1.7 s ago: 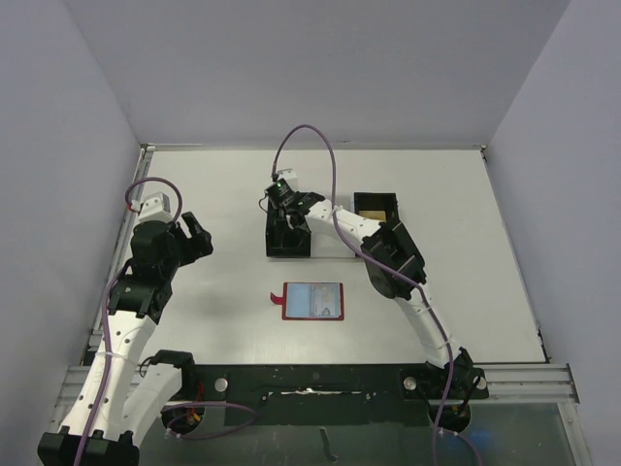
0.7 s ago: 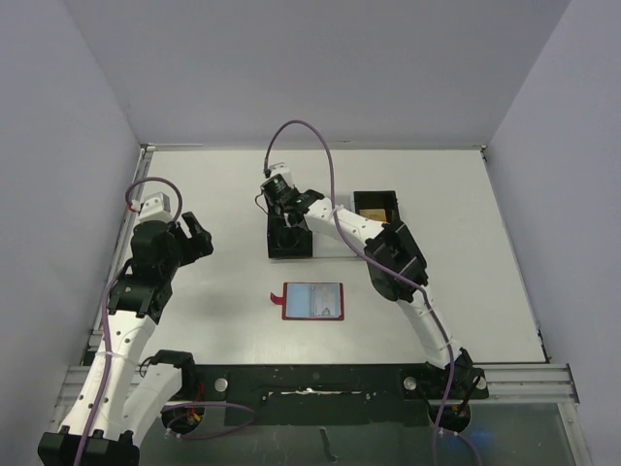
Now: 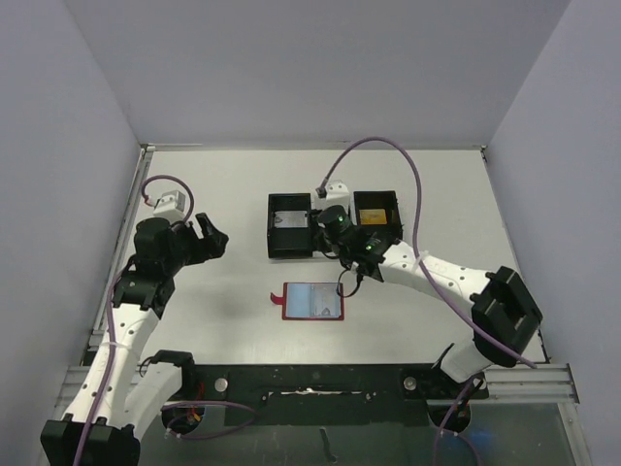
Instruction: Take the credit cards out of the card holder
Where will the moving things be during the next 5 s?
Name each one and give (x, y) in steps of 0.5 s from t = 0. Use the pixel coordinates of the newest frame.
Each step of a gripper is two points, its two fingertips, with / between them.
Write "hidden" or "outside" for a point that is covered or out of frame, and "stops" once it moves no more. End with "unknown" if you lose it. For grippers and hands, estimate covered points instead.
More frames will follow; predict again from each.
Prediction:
robot's left gripper: (203, 240)/(226, 236) (257, 251)/(277, 252) (288, 277)/(303, 278) (300, 287)/(310, 287) (308, 297)/(314, 297) (314, 296)/(316, 296) (313, 299)/(315, 298) (312, 298)/(313, 298) stops
robot's right gripper: (312, 233)/(326, 231) (334, 279)/(346, 279) (329, 284)/(335, 285) (327, 292)/(332, 293) stops

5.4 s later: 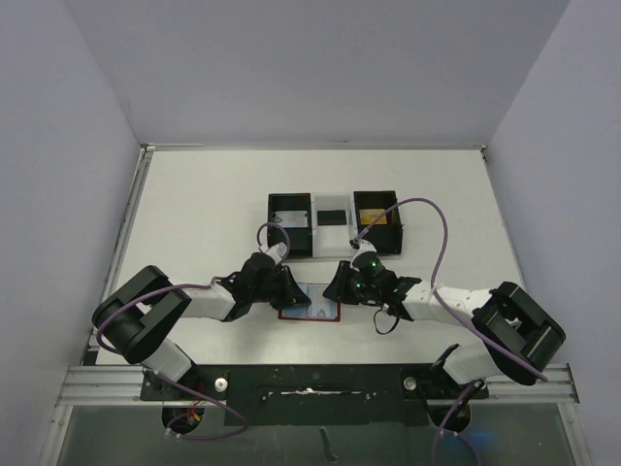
silver credit card: (319, 302) (318, 302) (318, 302) (317, 302) (317, 300) (316, 299) (314, 298) (312, 298) (310, 297) (306, 293) (293, 283)
robot's left gripper: (310, 302)/(310, 302) (309, 301)/(312, 300) (311, 297)/(311, 297) (310, 298)/(310, 298) (309, 297)/(310, 297) (312, 298)/(312, 298) (310, 297)/(310, 297) (307, 297)/(307, 297) (309, 301)/(310, 301) (306, 296)/(306, 296) (289, 287)/(289, 287)
robot's right gripper: (324, 294)/(328, 295) (323, 296)/(326, 297) (325, 297)/(328, 297) (320, 292)/(324, 292) (320, 297)/(324, 298) (321, 296)/(325, 297) (322, 296)/(326, 297) (316, 293)/(320, 294) (316, 296)/(320, 298) (317, 294)/(321, 295) (308, 292)/(311, 293)

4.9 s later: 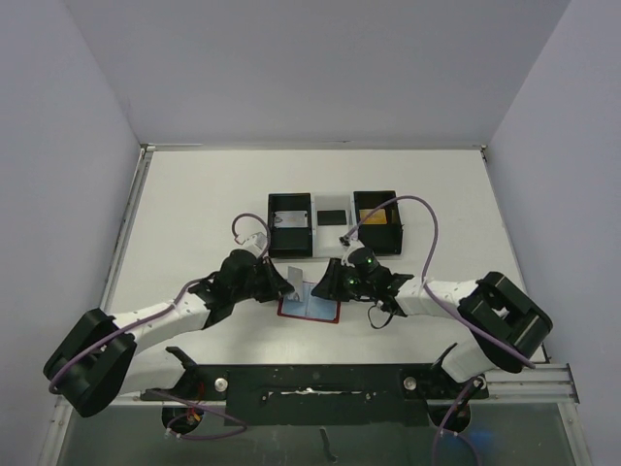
silver credit card: (295, 283) (286, 281) (278, 277) (273, 275) (265, 275) (252, 273) (249, 273) (246, 274) (253, 275) (261, 275) (265, 276)
robot's left gripper: (293, 288)/(293, 288) (284, 285)/(284, 285) (280, 281)/(280, 281) (271, 280)/(271, 280) (267, 280)/(267, 280) (253, 278)/(253, 278) (248, 279)/(248, 279) (247, 279)/(247, 279) (249, 281)/(249, 281) (262, 279)/(262, 279) (264, 282)/(264, 282)
robot's right gripper: (312, 293)/(315, 293) (308, 295)/(312, 295) (303, 286)/(309, 286) (292, 290)/(299, 289) (288, 295)/(298, 293) (282, 295)/(305, 289) (285, 296)/(309, 293) (288, 297)/(304, 294) (287, 285)/(315, 282) (309, 298)/(336, 298) (314, 305)/(336, 304)

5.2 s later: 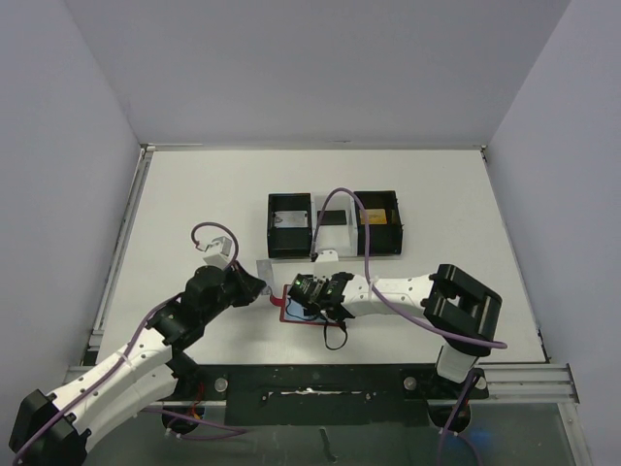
silver credit card: (266, 277) (268, 278) (275, 273) (278, 271) (275, 271) (271, 272) (271, 272) (269, 273) (255, 272) (239, 270) (238, 270)
robot's left gripper: (265, 282)/(265, 282) (267, 282)/(267, 282) (274, 278)/(274, 278) (277, 276)/(277, 276) (274, 276)/(274, 276) (270, 277)/(270, 277) (270, 277)/(270, 277) (269, 278)/(269, 278) (255, 276)/(255, 276) (240, 276)/(240, 276) (240, 276)/(240, 276)
robot's right gripper: (315, 304)/(333, 303) (311, 303)/(334, 299) (311, 289)/(337, 288) (317, 291)/(343, 291) (313, 300)/(341, 300) (308, 302)/(335, 301) (314, 302)/(329, 301) (311, 300)/(331, 298) (288, 288)/(315, 286) (280, 298)/(306, 294) (280, 300)/(302, 295)

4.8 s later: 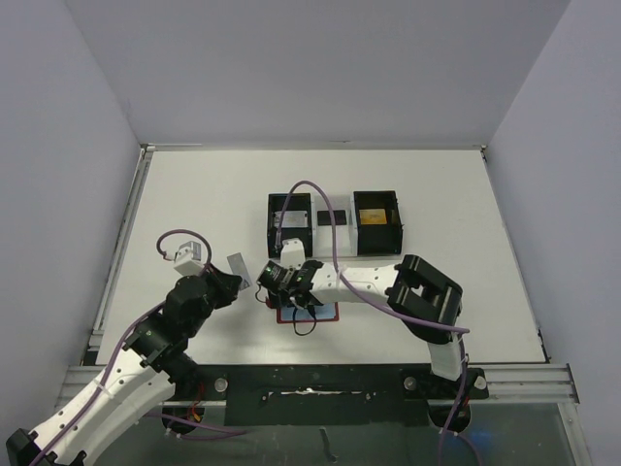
silver credit card: (239, 271) (237, 270) (246, 271) (260, 269) (272, 264) (280, 265) (285, 264) (288, 263) hidden hidden hidden
robot's left gripper: (240, 277)/(240, 277) (238, 276)/(238, 276) (245, 278)/(245, 278) (261, 276)/(261, 276) (267, 268)/(267, 268) (277, 270)/(277, 270) (281, 272)/(281, 272) (276, 267)/(281, 267) (234, 248)/(252, 244) (204, 252)/(227, 245) (201, 251)/(225, 245)
robot's right gripper: (280, 298)/(306, 294) (283, 299)/(297, 296) (287, 294)/(299, 292) (285, 275)/(310, 273) (308, 255)/(327, 254) (292, 266)/(300, 264) (288, 268)/(289, 267) (290, 266)/(290, 266) (291, 248)/(291, 248) (288, 230)/(288, 230) (293, 222)/(293, 222)

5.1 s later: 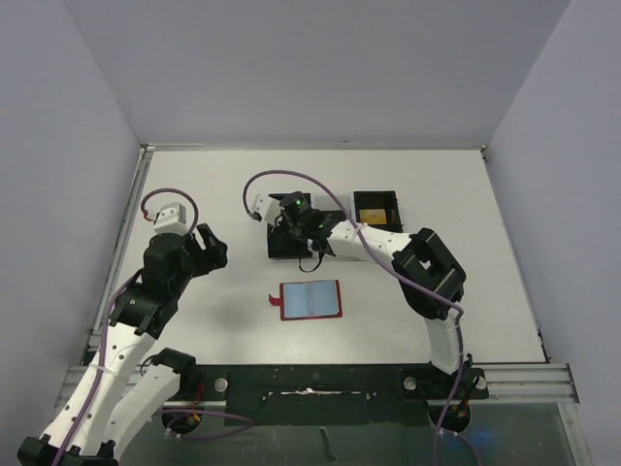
robot's left gripper: (201, 251)/(224, 245) (197, 250)/(221, 243) (198, 249)/(221, 243) (199, 249)/(222, 243) (219, 248)/(240, 245) (276, 277)/(291, 277) (281, 295)/(293, 294) (286, 302)/(296, 301) (292, 303)/(299, 302) (273, 273)/(290, 272) (195, 223)/(221, 214)
robot's right gripper: (293, 220)/(293, 220) (293, 218)/(293, 216) (293, 218)/(296, 206) (294, 210)/(302, 198) (311, 222)/(331, 216) (315, 281)/(331, 282) (318, 286)/(333, 288) (320, 292)/(329, 293) (311, 295)/(313, 296) (331, 274)/(349, 277) (395, 212)/(432, 216)

